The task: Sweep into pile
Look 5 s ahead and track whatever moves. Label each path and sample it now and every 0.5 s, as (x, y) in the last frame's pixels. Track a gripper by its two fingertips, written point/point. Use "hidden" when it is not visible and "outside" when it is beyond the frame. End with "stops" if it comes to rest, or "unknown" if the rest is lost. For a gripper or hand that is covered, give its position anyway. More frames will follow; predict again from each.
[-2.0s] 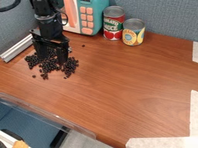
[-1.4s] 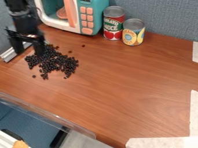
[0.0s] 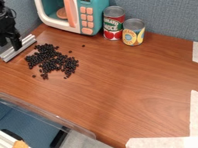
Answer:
silver metal bar: (19, 49) (19, 49) (19, 49) (19, 49) (19, 49) (19, 48) (19, 48) (37, 50) (57, 52) (68, 54) (70, 51)
pile of black beans: (52, 61) (52, 61) (52, 61) (52, 61) (52, 61) (52, 61) (52, 61) (54, 62) (62, 64) (70, 67) (74, 69)
black robot gripper: (2, 46)/(18, 50) (14, 42)/(28, 48) (14, 42)/(28, 48) (11, 43)/(26, 49) (12, 45)/(22, 49) (14, 46)/(20, 49) (14, 46)/(20, 49) (32, 48)/(39, 51) (53, 50)/(60, 53) (63, 51)/(70, 55) (65, 49)/(72, 52)

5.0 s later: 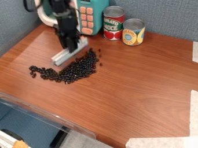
silver metal bar: (70, 51) (36, 50) (40, 57) (43, 63) (51, 67) (62, 68) (57, 61) (48, 51) (47, 49) (53, 46) (75, 47)
pile of black beans: (74, 69) (74, 69) (75, 69) (75, 69) (77, 69) (80, 69) (81, 70) stops
black robot gripper: (65, 49)/(72, 52) (31, 48)/(39, 51) (35, 55)/(43, 56) (39, 62)/(48, 62) (46, 66)/(56, 65) (57, 67)/(67, 65) (51, 60)/(61, 58) (43, 50)/(52, 50) (42, 46)/(49, 48) (48, 44)/(56, 46) (70, 45)/(78, 49)

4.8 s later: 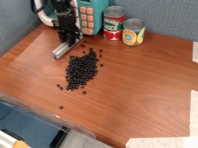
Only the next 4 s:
silver metal bar: (68, 45) (85, 50) (92, 58) (85, 51) (63, 53) (69, 60) (74, 67) (75, 70) (63, 62)
pile of black beans: (81, 70) (83, 71) (87, 73) (89, 74) (89, 74) (91, 75) (93, 75) (94, 76) (95, 76)
black robot gripper: (63, 43)/(71, 46) (81, 48)/(88, 52) (88, 55)/(95, 60) (80, 48)/(87, 53) (59, 51)/(67, 54) (64, 58)/(72, 60) (69, 65)/(78, 66) (70, 69)/(80, 70) (57, 60)/(67, 62)

